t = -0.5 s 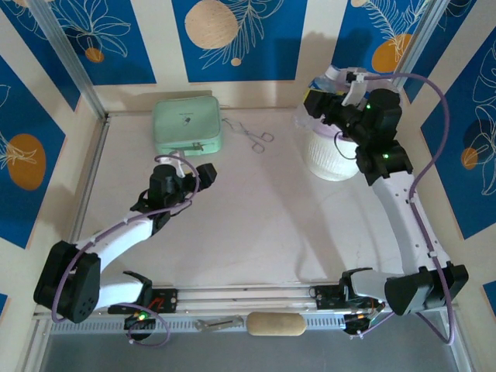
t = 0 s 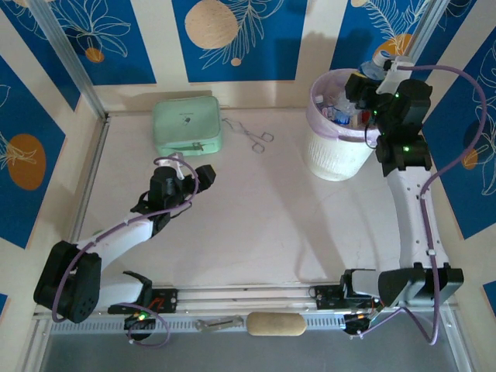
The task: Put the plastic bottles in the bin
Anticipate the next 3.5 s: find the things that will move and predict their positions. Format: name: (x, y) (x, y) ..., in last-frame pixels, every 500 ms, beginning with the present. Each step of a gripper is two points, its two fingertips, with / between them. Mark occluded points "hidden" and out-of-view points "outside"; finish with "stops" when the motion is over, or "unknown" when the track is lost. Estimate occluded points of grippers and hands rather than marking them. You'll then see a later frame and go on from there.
clear plastic bottle with blue label: (368, 81) (368, 91) (367, 100) (367, 106) stops
robot's left gripper: (190, 176)/(210, 168) (191, 176)/(210, 168) (190, 176)/(210, 168) (187, 176)/(208, 168) (165, 169)/(191, 164) (149, 169)/(177, 166) (143, 176)/(171, 176) (145, 176)/(172, 177)
robot's right gripper: (356, 75)/(377, 78) (365, 83)/(385, 88) (358, 87)/(379, 95) (361, 73)/(391, 82) (314, 135)/(343, 134) (304, 185)/(331, 182) (314, 178)/(340, 177) (314, 176)/(339, 175)

